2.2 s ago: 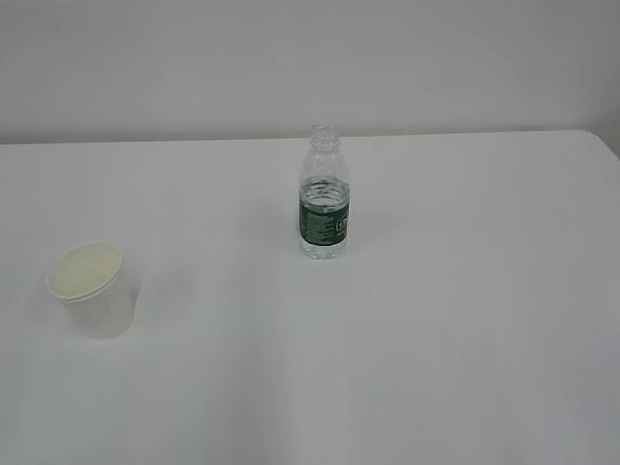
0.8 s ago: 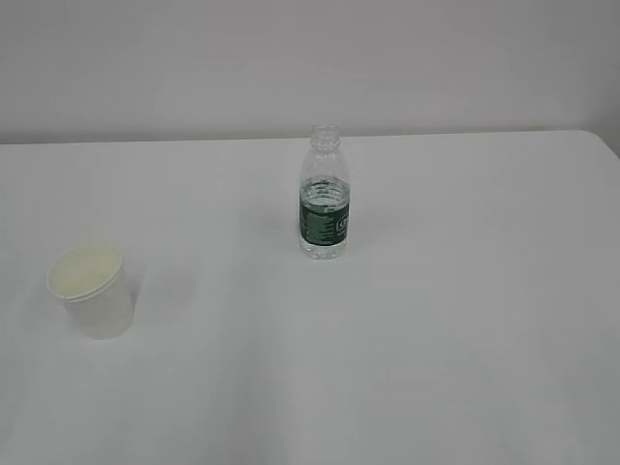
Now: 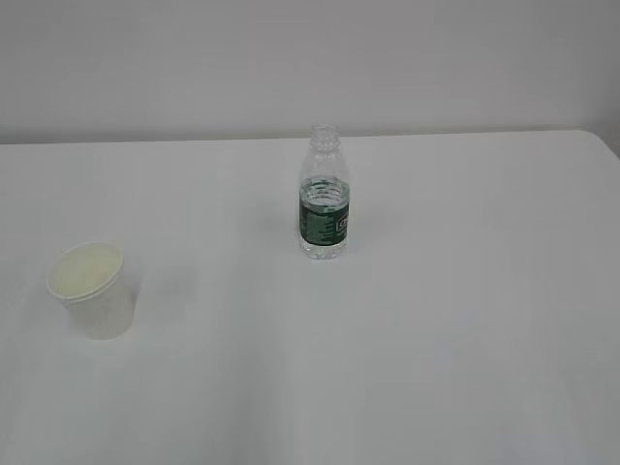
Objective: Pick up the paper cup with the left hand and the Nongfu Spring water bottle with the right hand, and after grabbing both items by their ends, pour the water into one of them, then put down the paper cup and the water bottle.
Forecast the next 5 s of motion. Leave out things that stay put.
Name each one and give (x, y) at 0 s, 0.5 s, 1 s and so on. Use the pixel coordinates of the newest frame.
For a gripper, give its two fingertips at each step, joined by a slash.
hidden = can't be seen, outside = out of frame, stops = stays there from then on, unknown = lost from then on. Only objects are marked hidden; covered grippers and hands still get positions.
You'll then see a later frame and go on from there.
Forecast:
robot's left gripper: outside outside outside outside outside outside outside outside outside outside outside/(22, 284)
robot's right gripper: outside outside outside outside outside outside outside (601, 116)/outside (568, 132)/outside (546, 185)/(607, 165) (532, 224)/(591, 200)

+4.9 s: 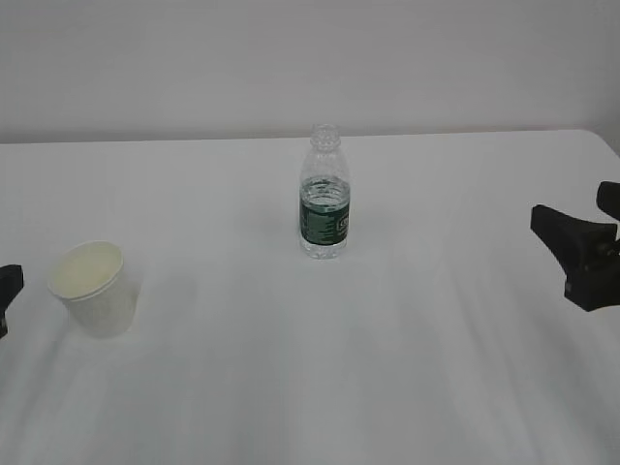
robot's left gripper: outside/(20, 271) outside/(24, 312) (4, 317)/(51, 328) (39, 327)/(83, 341) (45, 359)/(88, 373) (37, 342)/(89, 354) (37, 345)/(91, 358) (38, 344)/(91, 357) (39, 344)/(91, 357) stops
robot's right gripper: (535, 216)/(594, 193) (515, 250)/(569, 226) (491, 303)/(540, 281) (484, 324)/(530, 295) (483, 326)/(529, 295) (480, 320)/(526, 289) (477, 320)/(527, 285) (459, 310)/(506, 277) (436, 296)/(479, 265) (421, 272)/(461, 243) (407, 269)/(445, 240)

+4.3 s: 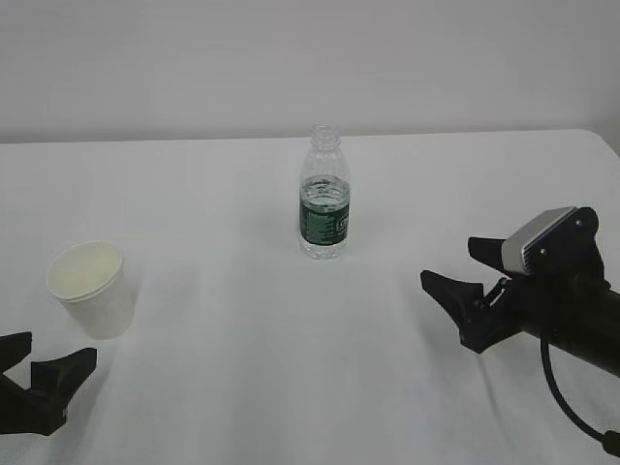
robot's right gripper: (426, 278)/(467, 248) (410, 275)/(448, 246) (404, 258)/(441, 229) (384, 262)/(419, 234) (376, 250)/(410, 222) (366, 249)/(397, 222) (330, 252)/(360, 223) (332, 237)/(363, 211) (327, 235)/(358, 211) (321, 231)/(352, 206) (311, 240)/(341, 216)

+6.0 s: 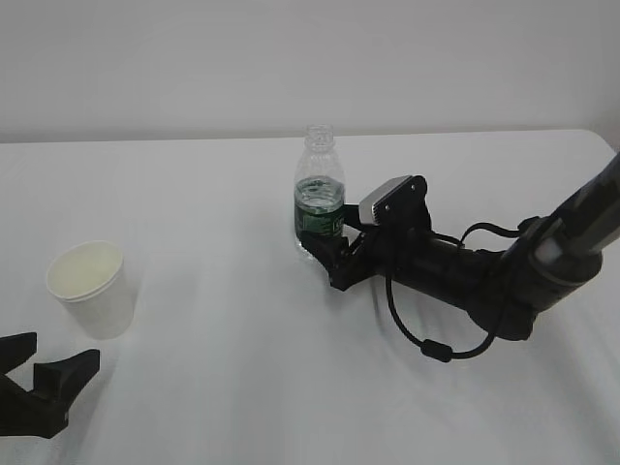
clear water bottle with green label: (319, 196) (318, 197) (318, 197) (327, 199) (343, 205) (350, 206) stops
robot's right gripper: (308, 237)/(338, 215) (310, 235)/(337, 215) (310, 235)/(337, 215) (320, 240)/(346, 221) (338, 248)/(365, 229) (338, 256)/(373, 232) (334, 251)/(372, 224) (328, 235)/(365, 208) (319, 236)/(355, 210) (316, 238)/(351, 212) (317, 236)/(347, 215)

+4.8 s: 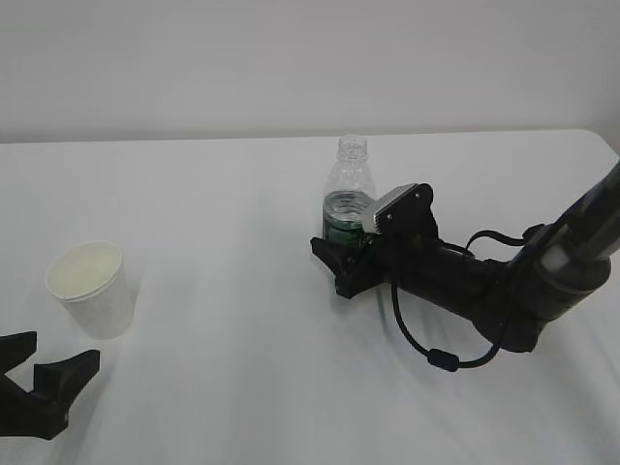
clear water bottle with green label: (350, 206) (348, 207) (349, 207) (361, 209) (375, 211) (389, 213) (401, 214) (407, 215) stops
robot's left gripper: (45, 344)/(95, 359) (45, 344)/(95, 359) (45, 344)/(95, 359) (45, 344)/(95, 360) (45, 344)/(95, 360) (45, 344)/(95, 360) (45, 344)/(95, 360) (47, 327)/(98, 341) (65, 327)/(116, 341) (72, 299)/(123, 310) (87, 296)/(136, 306)
robot's right gripper: (317, 241)/(348, 219) (318, 236)/(346, 218) (319, 236)/(345, 218) (320, 241)/(345, 223) (326, 238)/(353, 221) (353, 246)/(380, 228) (368, 248)/(396, 228) stops

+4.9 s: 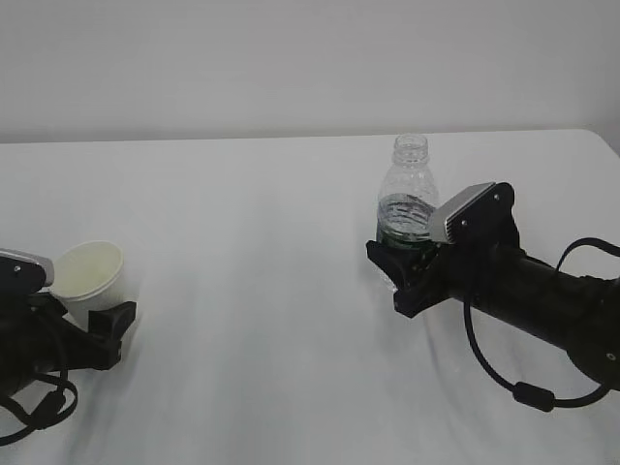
white paper cup: (92, 290) (92, 290) (95, 286) (101, 283) (121, 277) (146, 283) (163, 294) (174, 302) (186, 308) (207, 297) (253, 298)
clear water bottle with green label: (407, 215) (407, 215) (407, 215) (407, 215) (407, 215) (404, 218) (399, 225) (392, 232) (386, 239) (383, 243) (381, 247)
robot's left gripper: (85, 299)/(134, 310) (94, 289)/(142, 299) (97, 286)/(140, 294) (103, 286)/(141, 294) (125, 269)/(161, 282) (155, 279)/(187, 298) (182, 296)/(209, 321) (195, 309)/(219, 339) (201, 307)/(223, 336) (229, 292)/(247, 323) (278, 294)/(294, 332)
robot's right gripper: (372, 247)/(400, 226) (372, 247)/(400, 226) (372, 247)/(400, 227) (372, 247)/(400, 227) (372, 247)/(400, 227) (371, 248)/(399, 227) (363, 257)/(389, 234) (357, 264)/(382, 239) (351, 273)/(374, 245) (348, 278)/(370, 249) (345, 282)/(367, 252)

